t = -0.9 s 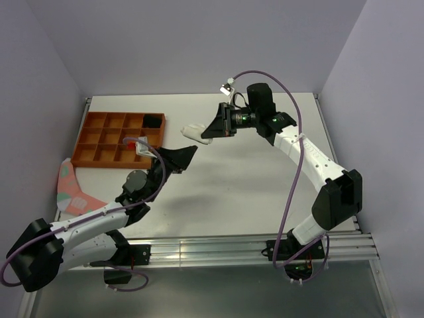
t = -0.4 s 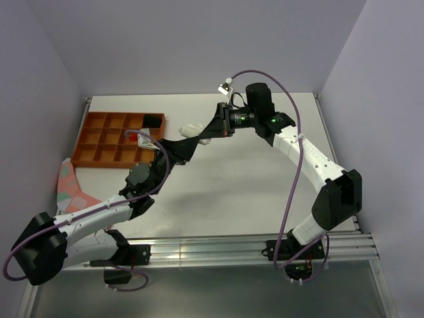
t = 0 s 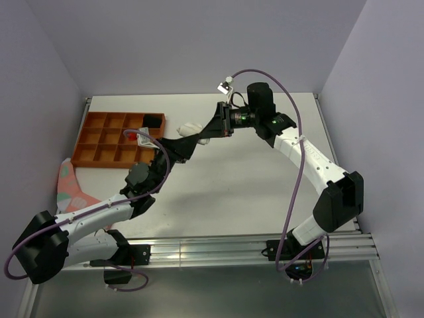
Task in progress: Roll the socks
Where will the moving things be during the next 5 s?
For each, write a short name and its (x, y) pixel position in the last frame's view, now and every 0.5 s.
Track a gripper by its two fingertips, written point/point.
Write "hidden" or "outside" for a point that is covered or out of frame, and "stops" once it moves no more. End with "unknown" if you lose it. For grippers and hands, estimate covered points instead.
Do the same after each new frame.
white rolled sock: (193, 133) (193, 132) (193, 131) (154, 120) (152, 123) (154, 132) (152, 137) (151, 138) stops
robot's left gripper: (193, 134)/(197, 133) (194, 132)/(196, 132) (195, 128)/(197, 127) (148, 114)/(150, 112) (150, 124)/(152, 121) (151, 132)/(153, 129) (149, 138)/(151, 135) (149, 139)/(151, 136) (143, 138)/(148, 132) (140, 135)/(147, 127) (180, 119)/(190, 113)
robot's right gripper: (198, 136)/(199, 136) (198, 137)/(199, 137) (199, 146)/(205, 142) (232, 133)/(242, 129) (243, 143)/(253, 138) (246, 149)/(256, 142) (246, 150)/(257, 144) (247, 150)/(257, 143) (245, 152)/(255, 146) (245, 151)/(255, 145) (248, 146)/(261, 138)

